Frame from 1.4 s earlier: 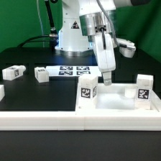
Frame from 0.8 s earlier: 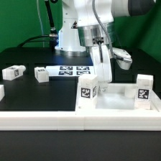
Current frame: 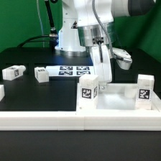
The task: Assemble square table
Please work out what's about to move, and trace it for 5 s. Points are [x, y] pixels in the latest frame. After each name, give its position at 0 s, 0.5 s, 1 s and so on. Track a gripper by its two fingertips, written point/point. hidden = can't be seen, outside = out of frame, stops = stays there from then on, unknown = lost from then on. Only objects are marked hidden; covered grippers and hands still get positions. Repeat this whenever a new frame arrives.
white square tabletop: [117, 101] [106, 96] [95, 91] [84, 87] [82, 86] [87, 85] [76, 84] [70, 86] [93, 94] [103, 95] [117, 98]
gripper: [103, 89]/[103, 89] [97, 87]/[98, 87] [79, 84]/[80, 84] [58, 83]/[60, 83] [51, 85]/[53, 85] [62, 89]/[64, 89] [67, 93]/[68, 93] [68, 94]/[69, 93] [103, 103]/[103, 102] [103, 103]/[102, 102] [125, 109]/[124, 108]

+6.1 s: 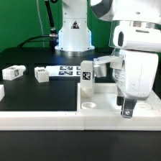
gripper: [127, 114]/[121, 106] [126, 115]/[120, 105] [100, 60]/[100, 56] [94, 60]/[102, 58] [46, 38]/[68, 38] [45, 41]/[72, 41] [31, 55]/[57, 52] [37, 59]/[62, 55] [36, 61]/[58, 56] [32, 66]/[54, 61] [31, 69]/[52, 64]

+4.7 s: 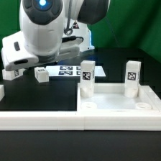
white table leg: [42, 74] [42, 74] [42, 74] [41, 74] [41, 74] [43, 64] [48, 52] [55, 48] [63, 44] [79, 43] [91, 50]
gripper: [31, 68]/[53, 63] [29, 71]/[50, 67] [30, 74]/[50, 69] [31, 74]/[51, 70] [37, 73]/[46, 71] [37, 70]/[46, 68] [39, 49]/[49, 47] [50, 41]/[61, 40] [51, 37]/[63, 36] [81, 28]/[95, 29] [91, 36]/[105, 37]

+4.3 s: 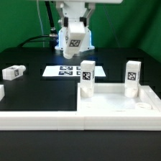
white table leg: [74, 40] [86, 47] [99, 54] [111, 61] [122, 66] [131, 71] [137, 77] [144, 83] [147, 88] [147, 89] [148, 89]
gripper: [68, 26]/[82, 26] [96, 36]/[110, 36] [88, 37]/[102, 38] [124, 40]/[138, 40] [126, 41]/[140, 41] [126, 59]/[138, 58] [136, 65]/[148, 64] [136, 69]/[148, 68] [138, 73]/[151, 72] [138, 75]/[150, 74] [137, 75]/[150, 74]

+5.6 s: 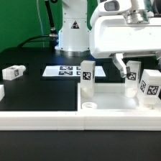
white table leg: [149, 89] [149, 89] [149, 89] [149, 89] [149, 90] [149, 90] [147, 89] [144, 90] [149, 88] [148, 90] [148, 90]
gripper: [130, 75]/[158, 74] [135, 74]/outside [141, 72]/outside [125, 74]/[157, 70] [126, 74]/[158, 72] [131, 79]/outside [139, 79]/[154, 79] [139, 79]/[154, 81] [155, 80]/outside [153, 80]/outside [137, 79]/outside

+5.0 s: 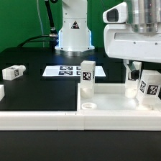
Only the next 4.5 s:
gripper: [137, 79]/outside [131, 83]/outside [138, 83]/[155, 83] [141, 83]/[156, 84] [147, 83]/[156, 86] [145, 82]/[160, 89] [134, 83]/outside [130, 85]/outside [139, 84]/[154, 84] [143, 83]/[154, 87]

